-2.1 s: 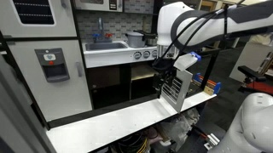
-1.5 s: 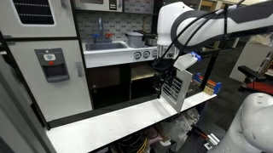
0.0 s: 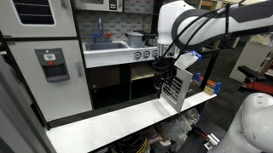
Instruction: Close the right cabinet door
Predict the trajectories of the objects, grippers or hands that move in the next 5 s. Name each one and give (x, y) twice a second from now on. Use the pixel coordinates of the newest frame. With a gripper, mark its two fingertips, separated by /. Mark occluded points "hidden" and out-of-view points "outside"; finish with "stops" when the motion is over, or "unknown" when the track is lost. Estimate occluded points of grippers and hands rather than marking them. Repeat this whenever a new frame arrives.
gripper: (169, 84)/(159, 92) (178, 64)/(170, 73) (198, 49)/(189, 57) (213, 45)/(202, 52) (216, 52)/(205, 58) (209, 63)/(199, 69) (209, 64)/(199, 69) (209, 64)/(199, 69) (209, 64)/(199, 69) (211, 65)/(202, 70) (205, 69)/(196, 74)

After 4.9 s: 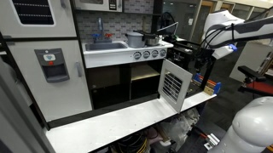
grey cabinet door with slatted window: (173, 85) (173, 85) (172, 85) (170, 85) (167, 85) (165, 86) (162, 86) (160, 86) (157, 85) (156, 85) (154, 84)
gripper: (208, 68)/(199, 73) (200, 72)/(192, 77) (196, 72)/(188, 77) (190, 69)/(182, 75) (186, 70)/(179, 77) (181, 72)/(174, 79) (175, 72)/(169, 79) (170, 73)/(164, 80) (165, 73)/(160, 80) (165, 73)/(159, 79) (162, 73)/(156, 79)

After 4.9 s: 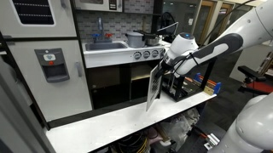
grey cabinet door with slatted window: (154, 85) (152, 84) (149, 83) (147, 80) (146, 78) (146, 78) (146, 78) (146, 78) (146, 78) (143, 78) (141, 79)
gripper: (163, 73)/(156, 79) (159, 73)/(153, 80) (158, 72)/(152, 79) (156, 71)/(151, 78) (154, 71)/(150, 78) (148, 83)/(143, 91) (155, 81)/(149, 88) (160, 73)/(153, 80) stops

